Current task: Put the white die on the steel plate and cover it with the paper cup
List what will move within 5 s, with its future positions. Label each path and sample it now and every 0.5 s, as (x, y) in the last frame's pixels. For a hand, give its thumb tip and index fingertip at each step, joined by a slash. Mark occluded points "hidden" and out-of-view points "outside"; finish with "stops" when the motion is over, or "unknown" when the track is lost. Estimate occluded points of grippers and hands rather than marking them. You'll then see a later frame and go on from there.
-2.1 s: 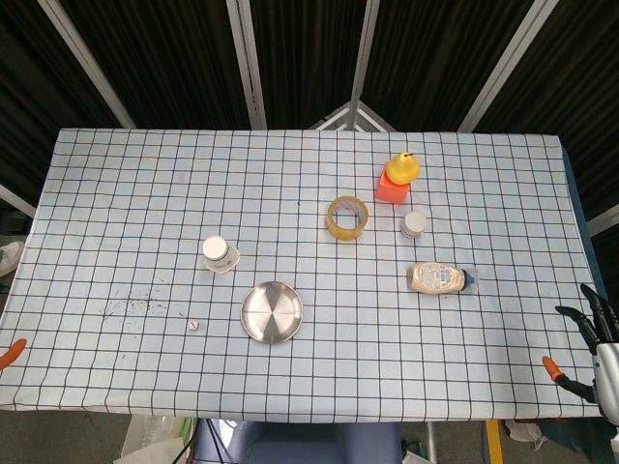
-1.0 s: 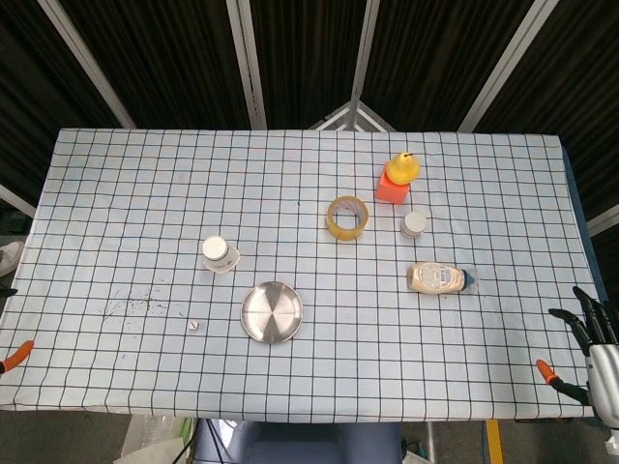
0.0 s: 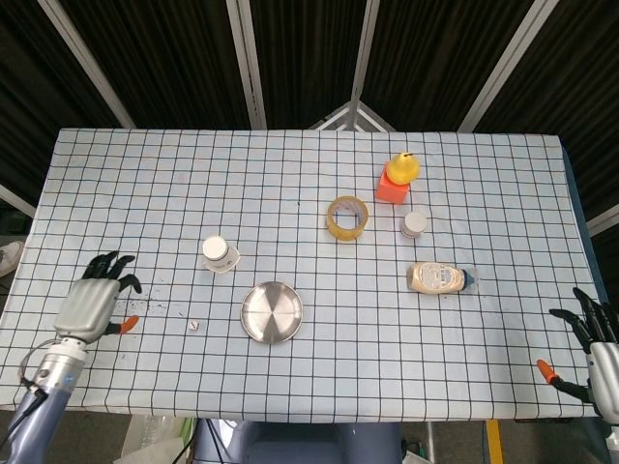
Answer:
left robot hand: (136, 317)/(139, 292) (185, 325)/(190, 304) (187, 333)/(190, 315) (192, 332)/(195, 316) (195, 332)/(198, 318) (196, 330)/(197, 322) (191, 328)/(194, 315) (185, 327)/(190, 309) (184, 329)/(188, 314) stops

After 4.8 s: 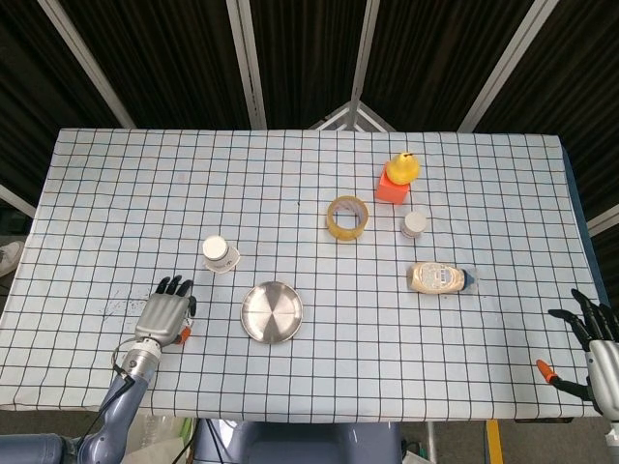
small white die: (189, 323) (189, 323) (189, 323) (211, 323) (250, 318) (267, 310) (272, 313) stops
left robot hand: (189, 328)/(192, 316) (189, 328)/(191, 319) (189, 328)/(191, 319) (210, 328)/(212, 319) (249, 324)/(252, 313) (266, 315)/(268, 306) (265, 315)/(272, 294) (265, 311)/(275, 277) (216, 273)/(222, 219) (172, 248)/(167, 183) (174, 242)/(167, 189)

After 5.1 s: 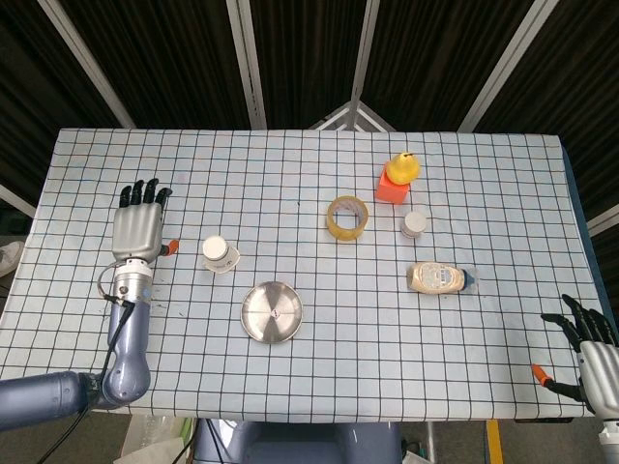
white paper cup: (221, 255) (221, 255) (221, 255) (221, 255) (221, 255) (221, 255) (221, 254) (224, 252) (228, 252) (247, 256) (279, 275)
left robot hand: (177, 241)/(171, 191) (191, 240)/(187, 202) (193, 253)/(192, 219) (200, 258)/(199, 222) (210, 262)/(209, 221) (215, 263)/(215, 223) (218, 260)/(219, 228) (224, 258)/(225, 231) (228, 259)/(229, 232) (244, 263)/(245, 235) (274, 280)/(278, 252)

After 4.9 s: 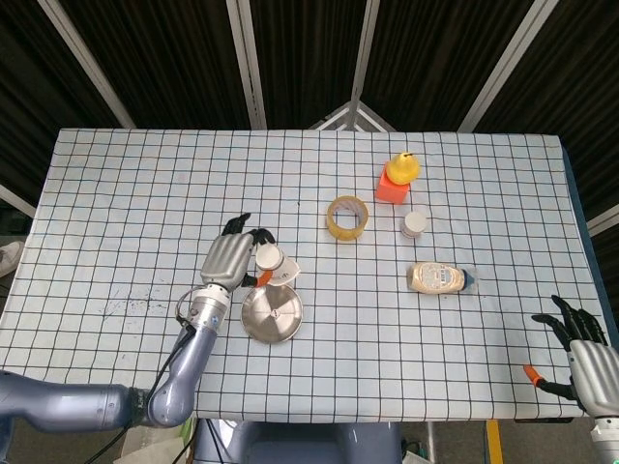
white paper cup: (277, 266) (289, 309) (278, 304) (279, 308) (278, 311) (275, 313) (275, 304) (285, 311) (281, 323) (279, 306) (287, 304)
round steel plate: (272, 312) (272, 312) (272, 312) (272, 312) (272, 313) (272, 313) (272, 313) (277, 312) (284, 317) stops
left robot hand: (271, 272)/(274, 243) (285, 315)/(295, 287) (274, 310)/(281, 282) (275, 315)/(284, 289) (273, 320)/(285, 293) (268, 322)/(281, 296) (270, 314)/(281, 288) (281, 323)/(293, 297) (280, 337)/(291, 310) (276, 319)/(287, 293) (283, 316)/(298, 291)

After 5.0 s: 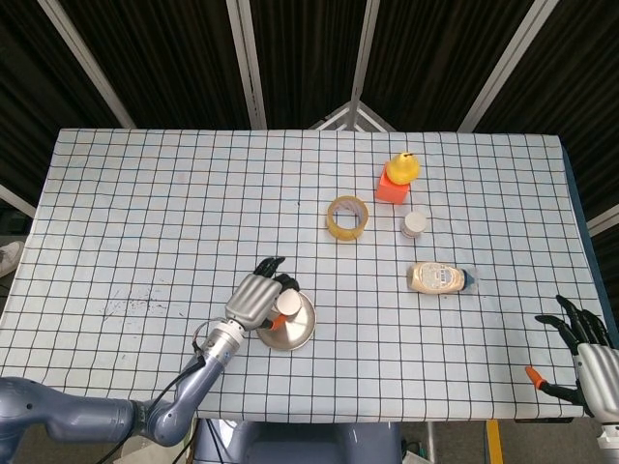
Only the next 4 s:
white paper cup: (287, 304) (300, 319) (288, 310) (291, 326) (291, 319) (244, 277) (202, 256) (183, 260) (187, 266)
left robot hand: (283, 316)/(298, 291) (296, 334)/(312, 307) (285, 323)/(297, 298) (291, 339)/(303, 315) (290, 332)/(301, 308) (245, 291)/(253, 265) (204, 268)/(209, 242) (188, 271)/(189, 246) (193, 277)/(195, 252)

